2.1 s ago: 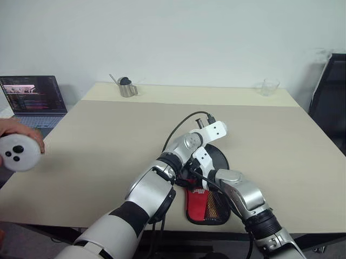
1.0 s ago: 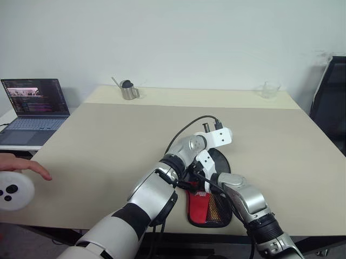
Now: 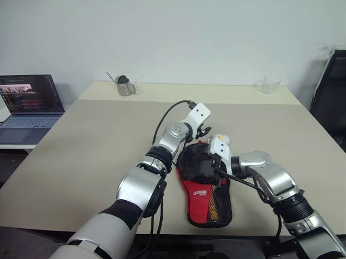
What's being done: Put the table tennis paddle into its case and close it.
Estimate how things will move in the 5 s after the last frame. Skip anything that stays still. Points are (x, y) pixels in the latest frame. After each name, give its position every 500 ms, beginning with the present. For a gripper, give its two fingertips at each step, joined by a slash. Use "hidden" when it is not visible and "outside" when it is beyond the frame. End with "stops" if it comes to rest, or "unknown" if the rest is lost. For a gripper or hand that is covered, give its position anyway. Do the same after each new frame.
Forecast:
white plush zipper charm: (220, 140) (220, 140) (220, 140) (219, 139) (218, 139) (218, 139) (217, 139) (217, 138) (217, 137) (229, 138) (235, 141)
left gripper: (202, 119)/(211, 128) (190, 120)/(197, 133) (177, 143)/(183, 157) (192, 154)/(198, 164) (204, 158)/(209, 162) (211, 163)/(214, 165) (214, 164)/(218, 166) stops
right gripper: (197, 158)/(192, 179) (222, 144)/(217, 165) (234, 127)/(224, 143) (233, 122)/(220, 133) (230, 125)/(217, 135) (227, 127)/(214, 134) (223, 134)/(210, 139) (220, 137)/(211, 143) (218, 138)/(214, 142) (231, 139)/(227, 142) (237, 143)/(233, 147)

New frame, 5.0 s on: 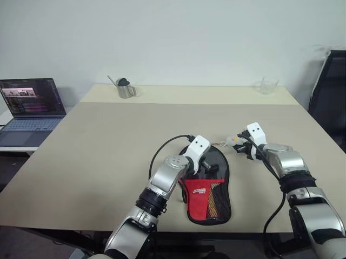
white plush zipper charm: (235, 141) (231, 153) (233, 151) (237, 146) (244, 152) (249, 158) (253, 168) (257, 184) (257, 201) (254, 219) (242, 242)
left gripper: (216, 165)/(219, 167) (217, 166)/(220, 168) (218, 167)/(221, 169) (219, 167)/(222, 170) (219, 168)/(223, 170) (221, 169)/(225, 172) (222, 170)/(225, 172) (222, 170)/(225, 172) (221, 170)/(224, 172) stops
right gripper: (237, 143)/(233, 147) (234, 154)/(230, 159) (235, 153)/(232, 157) (239, 148)/(236, 152) (247, 153)/(244, 158) (253, 160)/(250, 164) (256, 169)/(253, 174) (260, 184)/(258, 191) (262, 199)/(260, 209) (259, 216)/(258, 227) (248, 240)/(247, 247)

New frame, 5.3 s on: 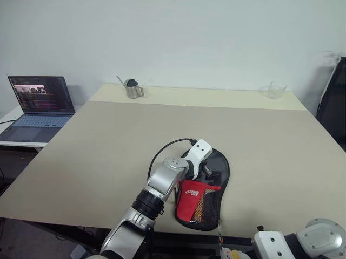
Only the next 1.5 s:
white plush zipper charm: (235, 256) (236, 255) (236, 247) (231, 248)
left gripper: (218, 172)/(221, 174) (217, 171)/(221, 173) (215, 169)/(218, 172) (158, 132)/(168, 147)
right gripper: (242, 255)/(241, 258) (242, 251)/(241, 258) (233, 224)/(241, 256) (252, 163)/(255, 189)

